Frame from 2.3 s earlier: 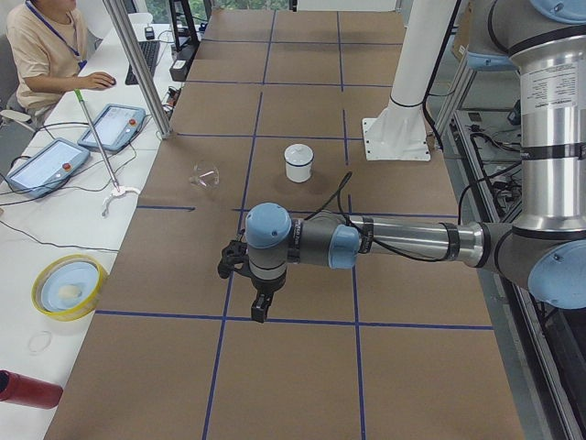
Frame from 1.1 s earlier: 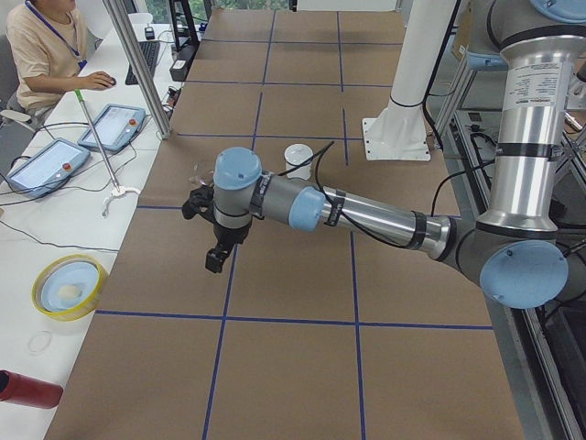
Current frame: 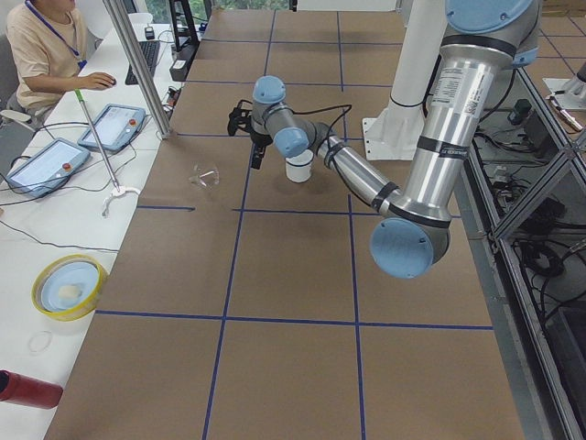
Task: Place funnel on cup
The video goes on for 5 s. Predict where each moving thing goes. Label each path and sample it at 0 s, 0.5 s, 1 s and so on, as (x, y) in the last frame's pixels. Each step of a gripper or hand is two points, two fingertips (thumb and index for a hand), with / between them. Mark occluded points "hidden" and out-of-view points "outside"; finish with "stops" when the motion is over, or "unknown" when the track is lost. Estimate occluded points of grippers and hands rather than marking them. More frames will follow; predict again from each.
white round lid: (299, 153) (299, 153) (299, 153) (299, 153) (299, 151) (299, 150) (299, 156) (302, 178) (305, 198) (307, 199) (309, 200)
robot's left gripper: (256, 168)/(263, 147) (293, 147)/(293, 130) (297, 151)/(296, 135) (296, 155)/(295, 141) (296, 155)/(296, 142) (297, 153)/(296, 146) (295, 146)/(295, 140) (298, 170)/(299, 164) (303, 197)/(304, 189) (307, 199)/(308, 192) (298, 190)/(301, 174)

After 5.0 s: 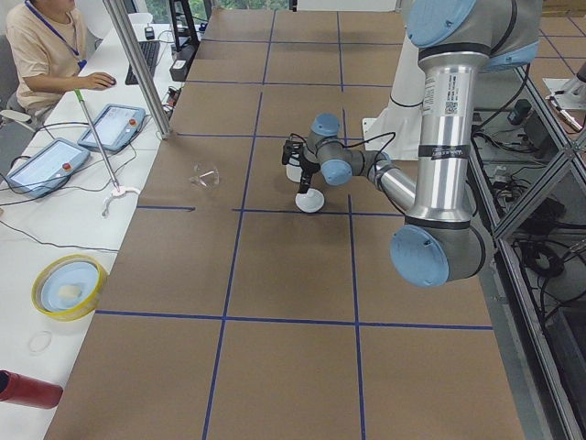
clear funnel: (205, 176) (205, 176) (205, 176) (205, 176) (205, 176) (204, 176) (204, 176) (208, 160) (218, 127) (246, 123) (278, 129)
person's hand: (106, 77)/(116, 81) (106, 77)/(116, 81) (106, 77)/(116, 81) (106, 77)/(116, 81) (108, 75)/(118, 79) (113, 71)/(123, 74) (119, 66)/(128, 69) (121, 62)/(130, 66) (119, 61)/(129, 63) (115, 66)/(125, 69) (109, 73)/(119, 77)
robot's left gripper: (300, 192)/(303, 178) (272, 163)/(268, 141) (244, 162)/(231, 142) (225, 171)/(211, 153) (212, 172)/(197, 155) (202, 171)/(191, 158) (197, 168)/(193, 163) (191, 153)/(191, 152) (204, 113)/(203, 112) (244, 98)/(243, 97) (282, 115)/(281, 114)

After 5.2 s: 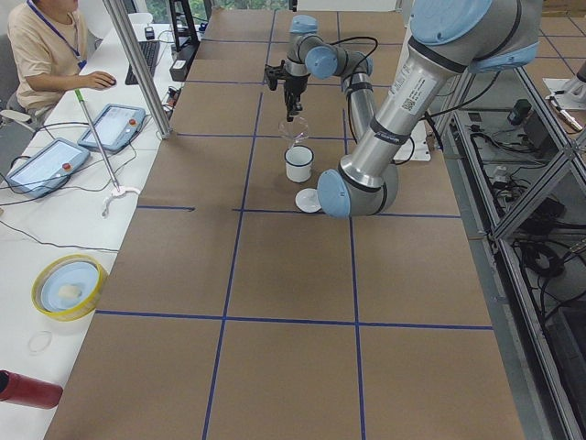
clear funnel: (294, 131) (296, 141) (296, 148) stops
robot's left gripper: (290, 122)/(289, 122) (295, 132)/(295, 131) (293, 141)/(293, 141) (293, 145)/(293, 145) (294, 145)/(294, 145) (296, 145)/(296, 145) (298, 150)/(298, 141) (275, 156)/(281, 140) (234, 197)/(251, 179) (254, 290)/(266, 260) (263, 308)/(272, 276)

